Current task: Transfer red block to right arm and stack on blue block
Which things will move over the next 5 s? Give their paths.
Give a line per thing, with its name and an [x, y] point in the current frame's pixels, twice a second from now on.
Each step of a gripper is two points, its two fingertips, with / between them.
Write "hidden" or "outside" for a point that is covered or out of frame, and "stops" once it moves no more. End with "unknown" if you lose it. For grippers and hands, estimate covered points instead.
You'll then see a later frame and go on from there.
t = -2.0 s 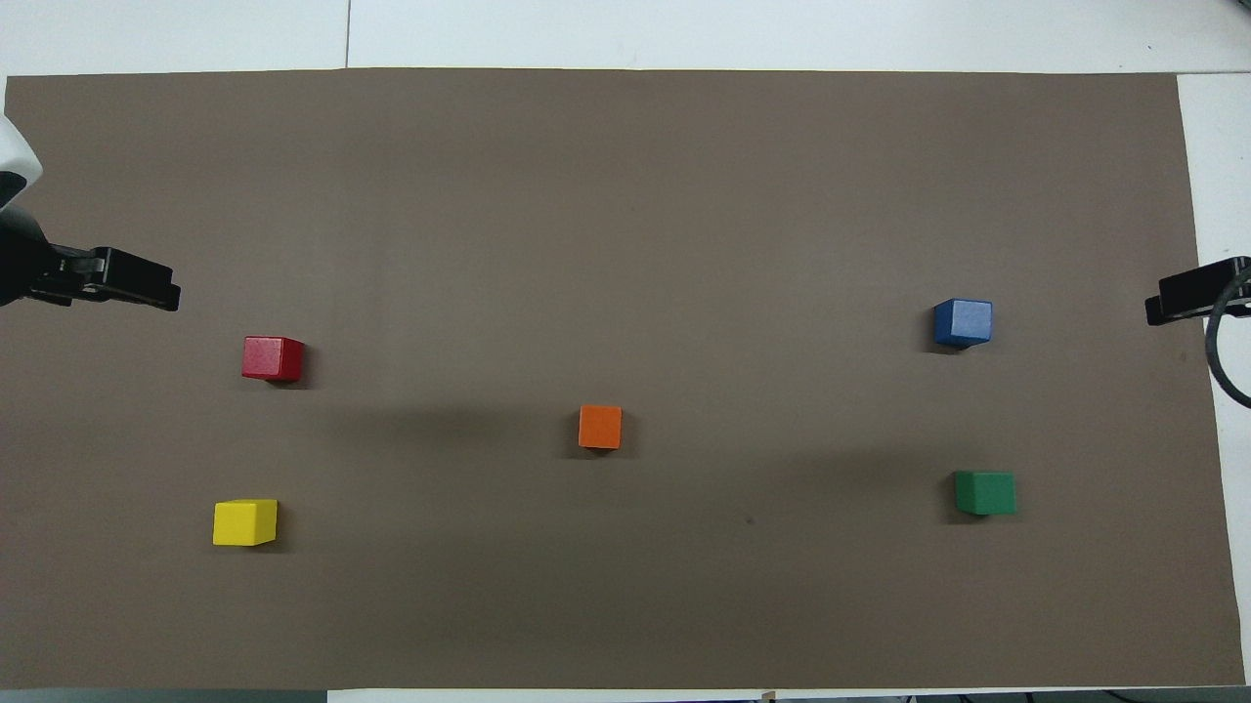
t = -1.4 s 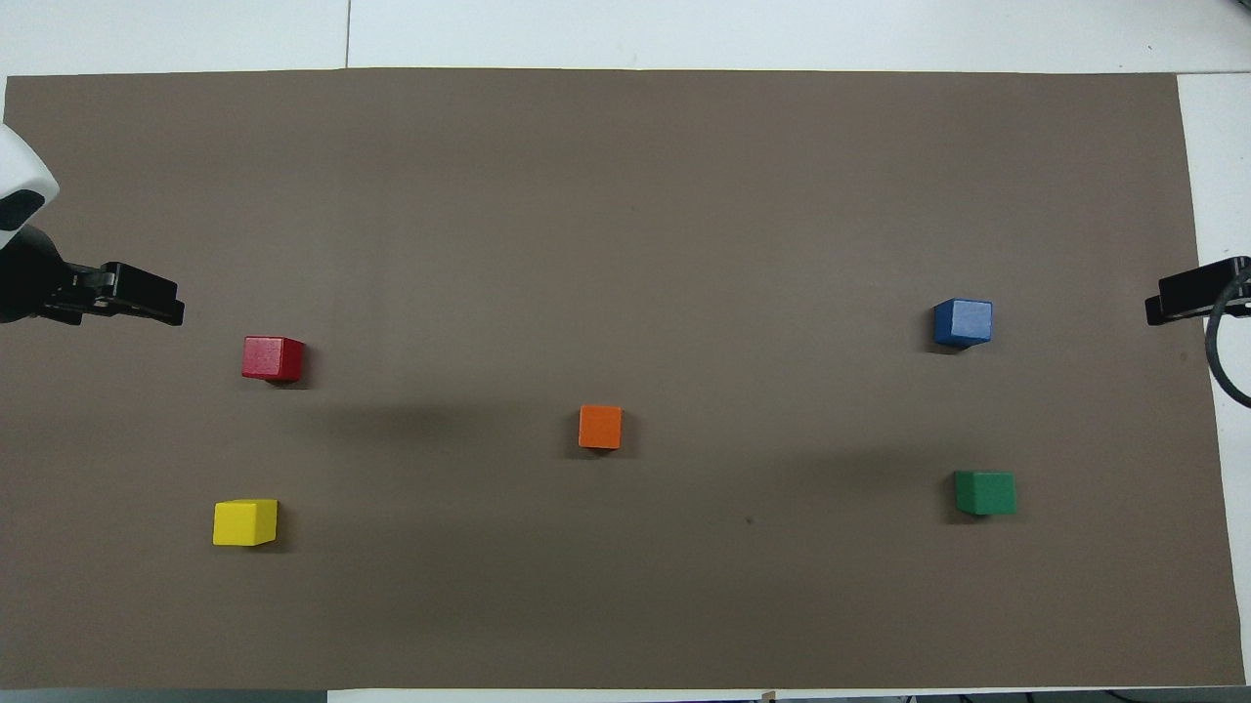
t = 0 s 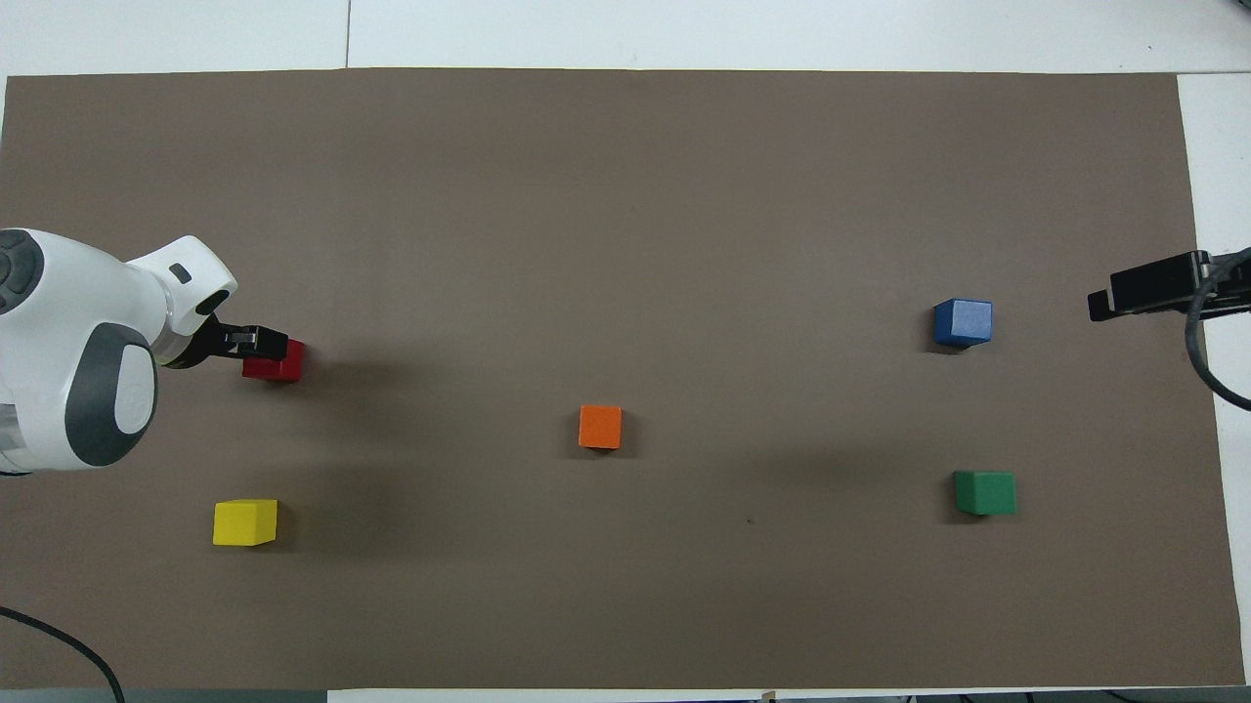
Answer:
red block: [274, 359] [274, 359] [277, 358] [288, 348] [326, 329] [447, 311] [540, 309] [597, 318] [666, 344] [699, 359] [707, 354]
robot's left gripper: [275, 349]/[201, 346] [291, 357]/[220, 356] [296, 362]/[257, 363] [297, 322]/[262, 345] [350, 301]/[330, 347] [465, 275]/[460, 333] [577, 286]/[581, 346] [605, 289]/[623, 341] [694, 316]/[714, 375] [715, 324]/[730, 387] [722, 317]/[737, 378]
robot's right gripper: [1192, 308]/[1097, 308] [1088, 315]/[1021, 306] [1002, 328]/[981, 304] [976, 354]/[1014, 322] [906, 322]/[989, 296] [833, 321]/[930, 298] [761, 328]/[855, 307] [727, 323]/[809, 303] [694, 322]/[767, 306] [689, 328]/[760, 312] [676, 334]/[743, 322]

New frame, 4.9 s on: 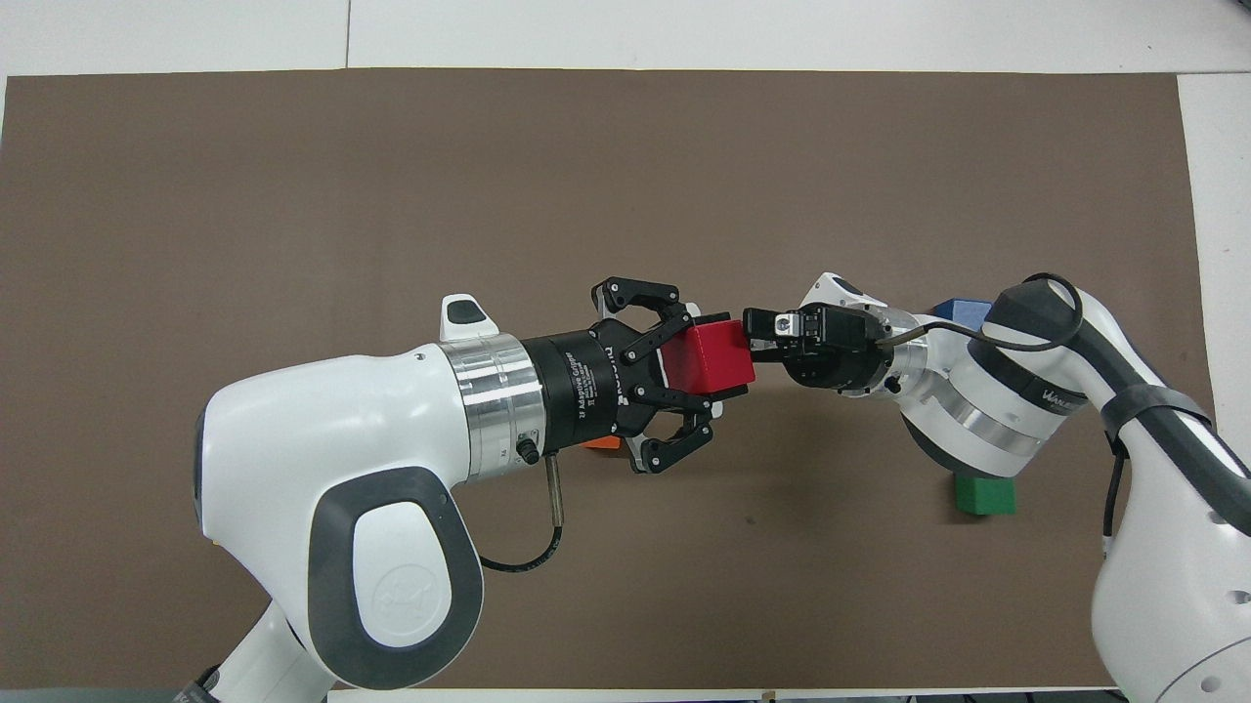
red block: [708, 357] [706, 344] [711, 337] [714, 335] [745, 310] [851, 262] [999, 207] [1138, 209] [1172, 262] [1138, 329] [1097, 319]
robot's left gripper: [723, 318]/[738, 380] [719, 307]/[735, 367] [726, 298]/[741, 359] [714, 284]/[737, 371] [660, 253]/[688, 355] [532, 240]/[541, 340] [425, 284]/[407, 370] [328, 300]/[281, 367] [257, 332]/[174, 362] [231, 350]/[143, 365] [203, 344]/[111, 360]
robot's right gripper: [676, 334]/[743, 322] [676, 332]/[732, 321] [679, 325]/[718, 317] [682, 322]/[722, 315] [701, 305]/[743, 298] [788, 247]/[832, 238] [958, 198]/[998, 174] [1136, 191]/[1139, 162] [1184, 254]/[1142, 242] [1154, 323]/[1096, 319] [1118, 304]/[1062, 305]

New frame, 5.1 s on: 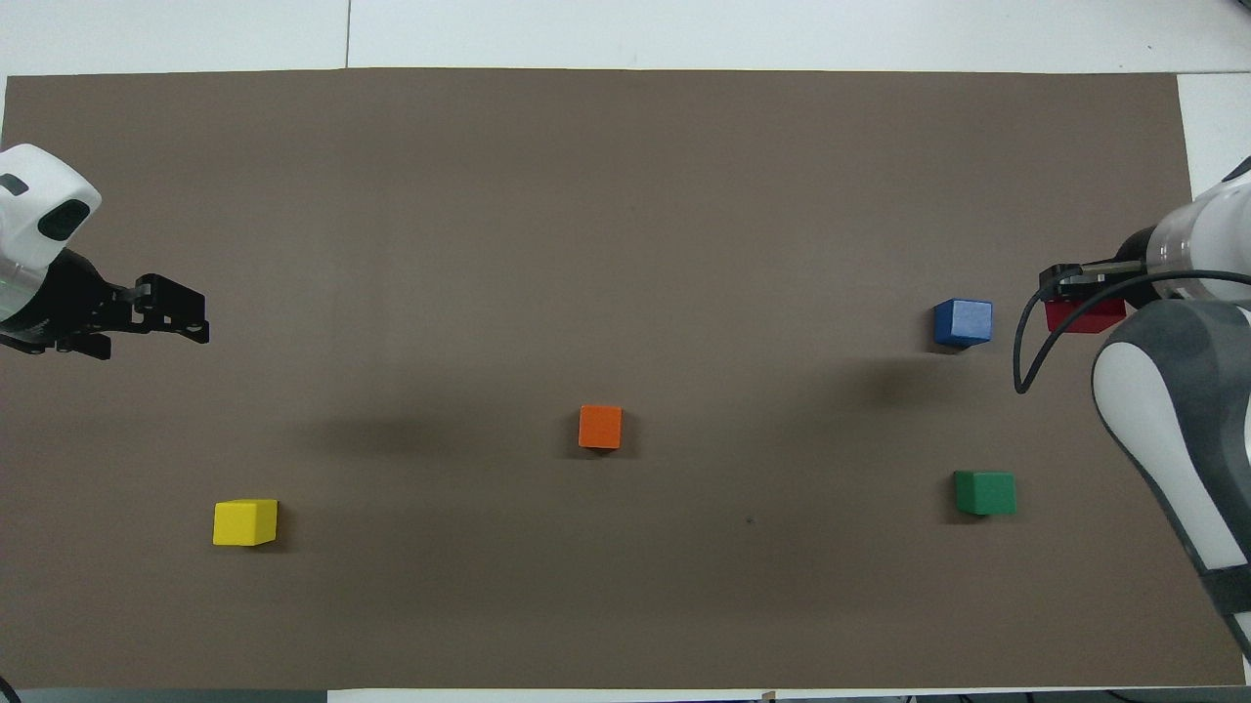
red block: [1085, 309] [1040, 302] [1023, 309] [1007, 306] [995, 307] [982, 307] [970, 305] [975, 307] stops
robot's left gripper: [199, 329]/[105, 345] [210, 306]/[115, 319] [197, 313]/[101, 327] [194, 311]/[97, 325] [184, 318]/[84, 332] [185, 340]/[85, 353] [188, 346]/[87, 358] [182, 330]/[82, 336] [171, 326]/[71, 333] [165, 325]/[63, 332] [158, 325]/[54, 332]
robot's right gripper: [1105, 287]/[1050, 290] [1061, 288]/[1011, 291] [1047, 295]/[998, 297] [1027, 294]/[980, 295] [1017, 295]/[971, 295] [1003, 288]/[959, 289] [991, 289]/[947, 291] [995, 293]/[951, 295] stops

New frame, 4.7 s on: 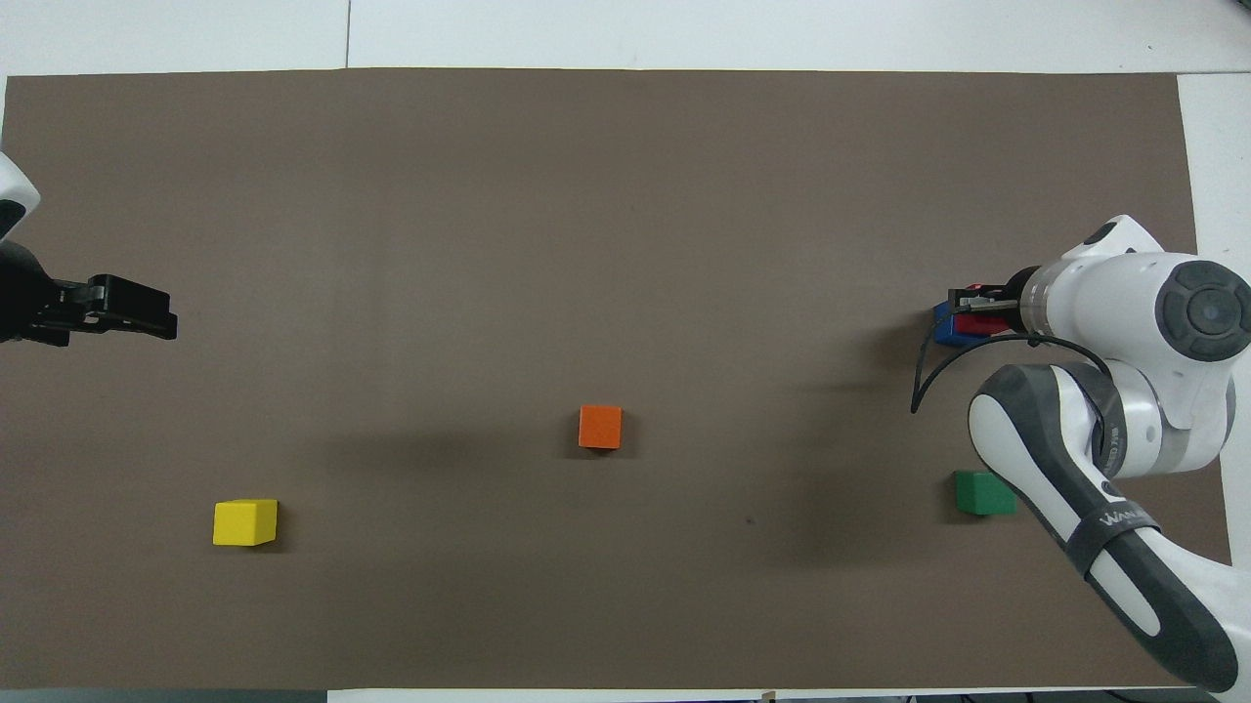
robot's right gripper: [1004, 297]/[960, 297] [1004, 297]/[960, 297] [1003, 298]/[955, 299] [1020, 303]/[947, 304] [1041, 303]/[964, 300] [1074, 314]/[990, 307] [1145, 347]/[1048, 343] [1185, 338]/[1084, 333] [1185, 313]/[1085, 308] [1202, 313]/[1098, 307] [1203, 306]/[1100, 300]

